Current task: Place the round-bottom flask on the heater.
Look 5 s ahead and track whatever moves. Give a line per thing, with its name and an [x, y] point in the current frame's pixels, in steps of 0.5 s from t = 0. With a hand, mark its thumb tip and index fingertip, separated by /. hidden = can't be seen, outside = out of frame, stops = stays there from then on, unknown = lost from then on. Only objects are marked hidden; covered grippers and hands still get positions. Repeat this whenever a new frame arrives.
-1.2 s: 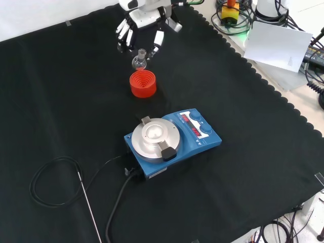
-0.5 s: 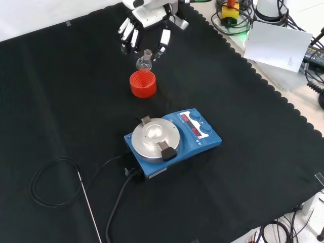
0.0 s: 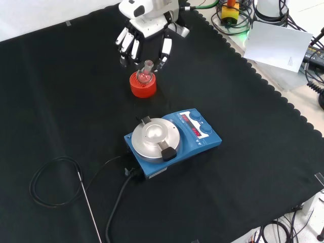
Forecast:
clear round-bottom glass flask: [145, 73] [146, 84] [152, 104] [157, 115] [160, 122] [159, 125] [156, 127] [153, 127] stops
five-fingered robot hand: [155, 70]/[141, 67] [157, 80]/[143, 78] [163, 100]/[149, 100] [167, 110]/[154, 110] [170, 116]/[157, 118] [169, 119]/[155, 122] [166, 120]/[152, 124] [163, 120]/[149, 123] [161, 119]/[146, 122] [162, 117]/[145, 121] [164, 116]/[145, 119]

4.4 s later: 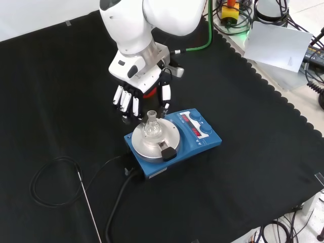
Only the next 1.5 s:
five-fingered robot hand: [161, 117]/[145, 121] [163, 116]/[145, 119] [165, 114]/[145, 118] [167, 113]/[145, 116]

